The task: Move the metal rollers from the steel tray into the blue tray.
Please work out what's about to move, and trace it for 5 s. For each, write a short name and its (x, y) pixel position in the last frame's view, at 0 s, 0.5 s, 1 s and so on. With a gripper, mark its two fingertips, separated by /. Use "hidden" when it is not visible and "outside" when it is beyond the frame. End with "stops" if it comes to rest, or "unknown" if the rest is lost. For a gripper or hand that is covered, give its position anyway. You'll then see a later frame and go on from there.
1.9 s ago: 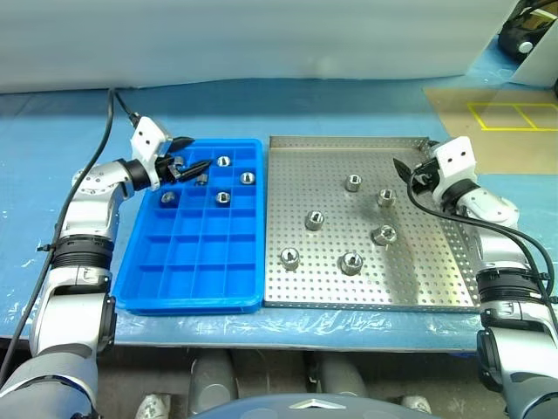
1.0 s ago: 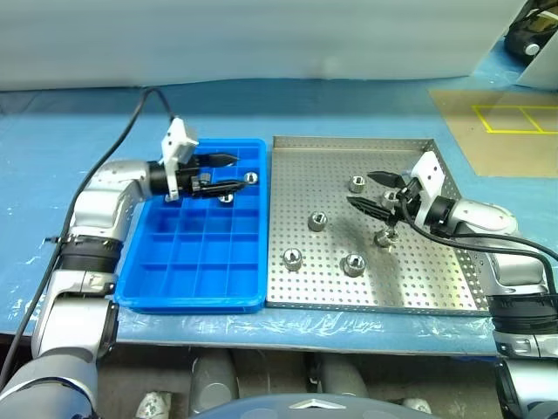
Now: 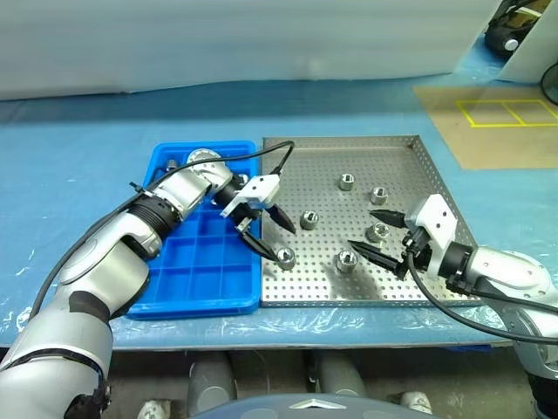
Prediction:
metal roller: (285, 258) (281, 259) (276, 260) (270, 255) (267, 252) (257, 224) (205, 214) (170, 223) (158, 235) (161, 246) (162, 245)
metal roller: (309, 220) (304, 221) (296, 220) hidden hidden (292, 218) (315, 221) (321, 221) stops
metal roller: (346, 261) (340, 259) (331, 256) (323, 250) (323, 254) (330, 257) (350, 264) (357, 265) stops
metal roller: (378, 232) (370, 230) (359, 226) (349, 220) (349, 222) (358, 226) (383, 237) (392, 238) stops
metal roller: (378, 196) (370, 194) (357, 191) (346, 186) (347, 187) (357, 190) hidden hidden hidden hidden hidden
metal roller: (346, 182) (338, 182) (327, 181) (316, 176) (316, 178) (326, 179) hidden (363, 186) (362, 185) (362, 185) hidden
left gripper: (296, 233)/(278, 260) (297, 248)/(278, 273) (295, 259)/(273, 282) (285, 256)/(267, 271) (285, 256)/(272, 270) (277, 223)/(267, 242) (221, 203)/(221, 223) (184, 209)/(190, 227) (171, 221)/(178, 238) (160, 227)/(170, 249) (195, 131)/(208, 161)
right gripper: (348, 241)/(369, 212) (351, 250)/(373, 221) (356, 254)/(380, 226) (354, 249)/(380, 221) (350, 244)/(374, 216) (332, 235)/(351, 204) (295, 223)/(303, 189) (280, 228)/(283, 192) (280, 230)/(284, 194) (280, 231)/(284, 196) (294, 221)/(301, 187)

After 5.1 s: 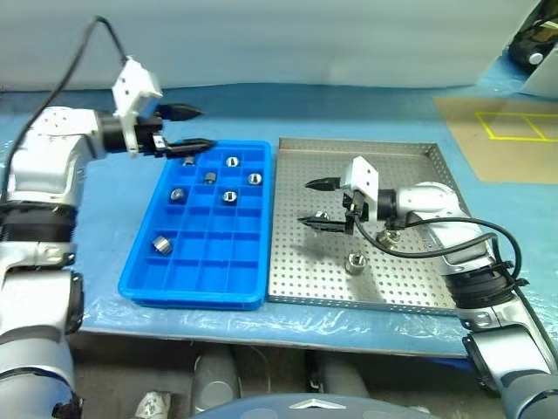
metal roller: (162, 245) (149, 253) (142, 259) (137, 263) (135, 263) (134, 264) hidden (162, 246) (160, 247) (161, 246) hidden
metal roller: (320, 220) (309, 219) (303, 218) (298, 215) (294, 207) (289, 200) (248, 134) (182, 196) (187, 205) (196, 221) (193, 224)
metal roller: (356, 263) (345, 260) (339, 257) (335, 256) (336, 257) (336, 257) (339, 259) (359, 267) (357, 264) stops
metal roller: (389, 237) (377, 232) (370, 228) (365, 226) (365, 227) (366, 227) (369, 229) (393, 240) (390, 238) stops
metal roller: hidden hidden hidden (364, 190) (364, 190) (365, 190) (369, 192) hidden hidden (394, 200) hidden
metal roller: hidden hidden hidden (332, 178) (333, 178) (333, 178) (337, 179) hidden hidden hidden (358, 183)
left gripper: (202, 112)/(215, 143) (246, 155)/(254, 182) (284, 189)/(289, 212) (308, 206)/(310, 232) (306, 200)/(308, 222) (304, 195)/(306, 212) (262, 127)/(266, 145) (197, 189)/(201, 206) (200, 196)/(204, 212) (221, 186)/(227, 208) (278, 148)/(282, 175)
right gripper: (297, 219)/(304, 185) (318, 225)/(331, 193) (340, 234)/(360, 204) (353, 238)/(376, 209) (348, 232)/(370, 203) (344, 226)/(364, 196) (323, 219)/(339, 188) (295, 222)/(304, 187) (296, 223)/(304, 188) (307, 220)/(318, 187) (330, 215)/(344, 182)

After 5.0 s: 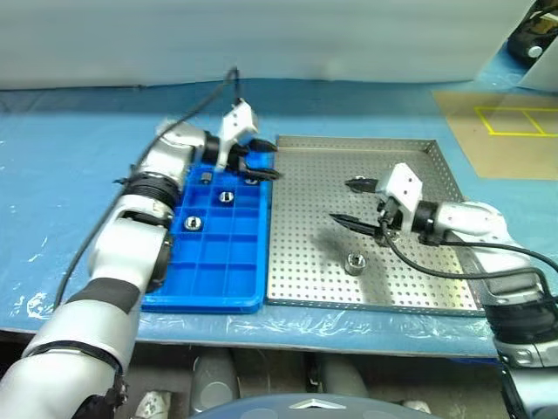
metal roller: hidden (140, 260) (119, 276) (119, 278) (122, 276) (125, 274) (129, 272) (129, 272) (129, 272) (129, 272) (145, 260)
metal roller: (193, 224) hidden (153, 244) hidden hidden hidden (161, 241) (161, 241) (161, 241) (161, 241) (178, 232)
metal roller: (355, 264) (337, 255) (323, 251) (324, 251) (326, 251) (329, 251) (330, 252) (330, 252) (330, 251) (329, 209) (244, 147)
metal roller: (387, 237) (367, 226) (350, 219) (350, 219) (352, 219) (355, 220) (357, 221) (357, 221) (357, 221) (357, 221) (374, 230)
metal roller: hidden (367, 189) (347, 183) (347, 183) (349, 184) (352, 184) (355, 185) (355, 185) (355, 185) (355, 185) hidden
metal roller: (358, 183) (335, 177) (316, 178) (316, 177) (318, 175) (321, 174) (323, 175) (323, 175) (323, 175) hidden (342, 178)
left gripper: (278, 148)/(282, 175) (328, 157)/(337, 181) (320, 168)/(334, 187) (317, 180)/(325, 201) (317, 195)/(317, 219) (316, 209)/(308, 237) (340, 240)/(329, 270) (345, 244)/(337, 272) (344, 246)/(338, 267) (342, 204)/(341, 223) (255, 140)/(261, 161)
right gripper: (330, 215)/(344, 182) (354, 230)/(378, 201) (364, 239)/(392, 210) (361, 236)/(389, 207) (357, 230)/(385, 202) (353, 224)/(380, 197) (353, 226)/(380, 199) (358, 230)/(385, 202) (359, 229)/(386, 202) (349, 218)/(376, 189) (316, 206)/(334, 177)

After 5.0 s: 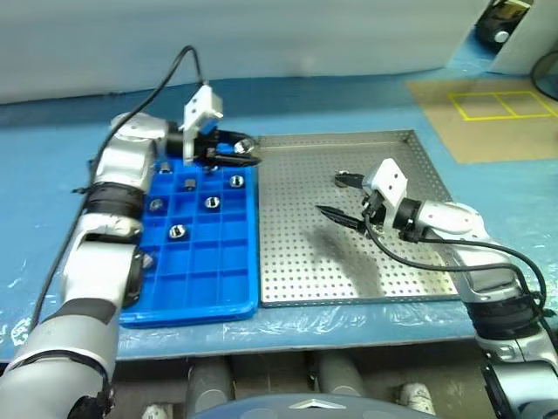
metal roller: (145, 260) hidden hidden hidden hidden hidden (161, 244) (165, 241) (158, 247) hidden hidden
metal roller: (178, 232) (187, 227) (192, 223) (193, 221) (193, 222) (190, 223) (194, 221) (198, 218) (191, 222) hidden hidden
metal roller: (244, 147) (217, 186) (208, 218) (185, 236) (169, 247) (178, 267) (183, 273) (186, 272) (179, 280) (176, 282) (177, 285)
metal roller: (374, 230) (383, 235) (387, 237) (388, 237) (389, 237) (385, 236) (386, 235) (389, 234) (383, 232) stops
metal roller: (342, 178) (354, 181) (359, 182) (361, 183) (361, 183) (358, 182) (356, 182) hidden (353, 181) stops
left gripper: (255, 140)/(261, 161) (227, 179)/(230, 198) (218, 211)/(222, 230) (196, 229)/(200, 248) (181, 239)/(185, 258) (189, 257)/(190, 278) (192, 224)/(194, 249) (219, 161)/(224, 187) (277, 160)/(280, 182) (311, 176)/(315, 195) (306, 194)/(307, 217)
right gripper: (316, 206)/(334, 177) (294, 213)/(306, 179) (278, 223)/(285, 187) (273, 226)/(278, 189) (276, 226)/(281, 190) (278, 226)/(283, 190) (283, 220)/(290, 186) (304, 212)/(314, 179) (337, 216)/(353, 188) (362, 230)/(381, 206) (361, 233)/(379, 213)

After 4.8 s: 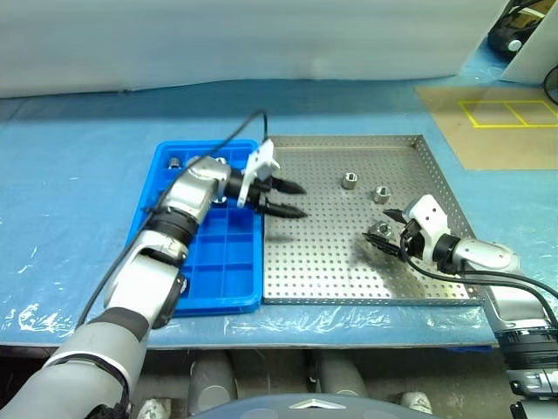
metal roller: (177, 285) (176, 285) (175, 284) (178, 282) (186, 277) (187, 274) (187, 271) (185, 273) hidden hidden hidden
metal roller: (381, 231) (378, 230) (374, 229) (307, 211) (241, 196) (245, 206) (250, 215) (250, 219) (244, 219) stops
metal roller: (381, 195) (379, 194) (378, 193) (386, 196) (399, 203) (400, 203) (401, 203) (396, 202) (386, 197) (377, 193) (379, 193)
metal roller: (350, 181) (348, 180) (346, 179) (354, 181) (367, 185) (368, 185) (369, 186) hidden hidden (346, 179) (348, 182)
left gripper: (306, 192)/(308, 215) (305, 196)/(306, 221) (304, 201)/(304, 227) (246, 175)/(252, 199) (180, 172)/(190, 194) (185, 178)/(195, 200) (190, 183)/(200, 207) (237, 148)/(246, 172) (285, 151)/(291, 175) (310, 172)/(313, 195) (302, 174)/(307, 197)
right gripper: (363, 234)/(383, 211) (358, 233)/(374, 216) (353, 231)/(366, 220) (289, 218)/(297, 202) (227, 207)/(229, 189) (232, 217)/(235, 192) (237, 228)/(241, 195) (289, 187)/(303, 162) (347, 181)/(369, 163) (377, 194)/(404, 180) (366, 195)/(391, 183)

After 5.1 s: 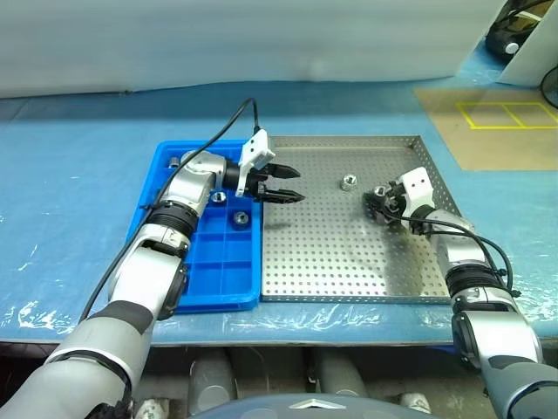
metal roller: (379, 193) (366, 189) (345, 167) (321, 163) (323, 160) (326, 162) (328, 164) (325, 163) (325, 169) stops
metal roller: (349, 182) (346, 180) (330, 159) (304, 157) (303, 154) (305, 156) (308, 158) (305, 157) (306, 165) (306, 167) (305, 170)
left gripper: (301, 175)/(305, 197) (289, 159)/(294, 182) (255, 135)/(262, 158) (224, 131)/(233, 153) (272, 133)/(279, 161) (292, 131)/(295, 163) (288, 135)/(293, 168) (286, 166)/(294, 176) (298, 157)/(296, 169) (299, 161)/(296, 177) (309, 160)/(302, 178)
right gripper: (364, 195)/(388, 183) (352, 190)/(371, 179) (329, 169)/(344, 156) (305, 167)/(317, 151) (304, 165)/(316, 149) (307, 168)/(319, 150) (309, 170)/(321, 154) (307, 170)/(318, 152) (307, 177)/(318, 159) stops

